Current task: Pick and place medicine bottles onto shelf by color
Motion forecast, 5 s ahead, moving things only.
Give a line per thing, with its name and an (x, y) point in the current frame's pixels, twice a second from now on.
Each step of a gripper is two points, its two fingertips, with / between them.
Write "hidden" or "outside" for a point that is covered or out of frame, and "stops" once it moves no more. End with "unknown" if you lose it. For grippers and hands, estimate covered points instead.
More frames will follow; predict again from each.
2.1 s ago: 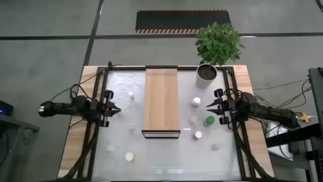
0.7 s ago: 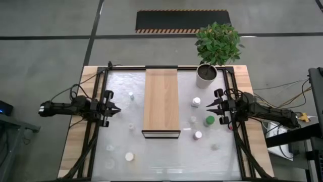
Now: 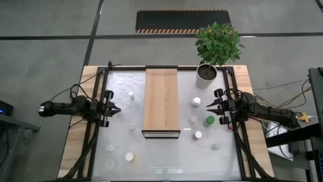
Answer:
white medicine bottle with label: (196, 102) (196, 102) (196, 102) (196, 102) (196, 102) (196, 102) (196, 102) (196, 102) (196, 102) (194, 101) (183, 98)
robot's left gripper: (122, 111)/(122, 111) (122, 111)/(122, 111) (120, 110)/(120, 110) (108, 104)/(108, 104) (107, 104)/(107, 104) (103, 97)/(103, 97) stops
robot's right gripper: (203, 111)/(203, 109) (203, 111)/(203, 109) (204, 110)/(203, 108) (204, 101)/(203, 99) (206, 96)/(206, 94) (199, 96)/(199, 94) (199, 101)/(199, 99) (198, 103)/(199, 97) (195, 105)/(198, 98) (196, 104)/(197, 99) (196, 99)/(198, 95)

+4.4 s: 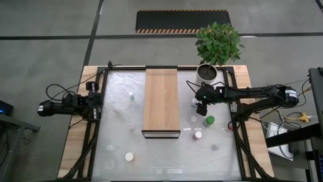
white medicine bottle with label: (196, 102) (186, 98) (175, 95) (163, 94) (159, 93) (159, 93) (159, 91) (159, 90) (155, 95) (160, 95) (165, 94)
robot's right gripper: (195, 104)/(197, 98) (196, 100)/(198, 96) (185, 94)/(187, 90) (168, 85)/(169, 83) (164, 90)/(165, 86) (161, 94)/(163, 85) (161, 94)/(162, 86) (160, 94)/(161, 86) (157, 98)/(157, 94) (159, 100)/(161, 96) (166, 98)/(168, 95)

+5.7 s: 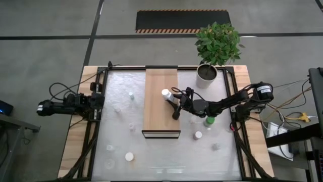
white medicine bottle with label: (168, 95) (168, 95) (166, 97) (164, 99) (161, 101) (160, 101) (159, 98) (156, 90) (153, 87) (151, 85) (150, 85)
robot's right gripper: (167, 100)/(170, 95) (169, 101)/(173, 94) (175, 97)/(177, 93) (170, 93)/(171, 92) (165, 104)/(165, 104) (165, 109)/(165, 108) (161, 103)/(161, 103) (158, 94)/(158, 94) (154, 90)/(154, 90) (152, 89)/(152, 88) (151, 90)/(151, 89)

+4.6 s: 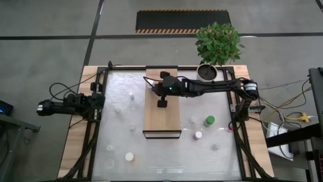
white medicine bottle with label: (151, 85) (150, 84) (150, 79) (150, 77) stops
robot's right gripper: (152, 88)/(152, 88) (150, 89)/(150, 89) (149, 83)/(149, 83) (150, 80)/(150, 80) (149, 79)/(149, 79) (149, 79)/(149, 78) (154, 77)/(154, 76) (154, 76)/(154, 76) (154, 77)/(154, 77) (153, 78)/(153, 78) (155, 84)/(155, 84)

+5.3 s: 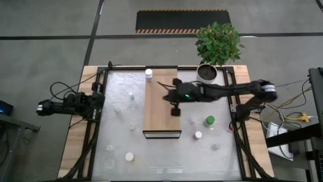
robot's left gripper: (108, 99)/(108, 99) (117, 97)/(117, 97) (131, 91)/(131, 91) (125, 101)/(125, 101) (119, 105)/(120, 105) (112, 105)/(119, 107) (113, 105)/(119, 108) (114, 105)/(120, 107) (114, 105)/(120, 107) (113, 106)/(119, 109) (115, 107)/(119, 108)
robot's right gripper: (163, 99)/(163, 98) (179, 115)/(179, 115) (186, 115)/(186, 115) stops

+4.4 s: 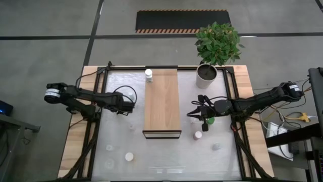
robot's left gripper: (113, 106)/(119, 109) (115, 107)/(118, 108) (124, 103)/(127, 105) (148, 96)/(150, 100) (155, 92)/(157, 96) (154, 93)/(156, 97) (152, 91)/(155, 96) (153, 92)/(154, 94) (153, 92)/(153, 93) (153, 90)/(153, 90) (153, 93)/(154, 94)

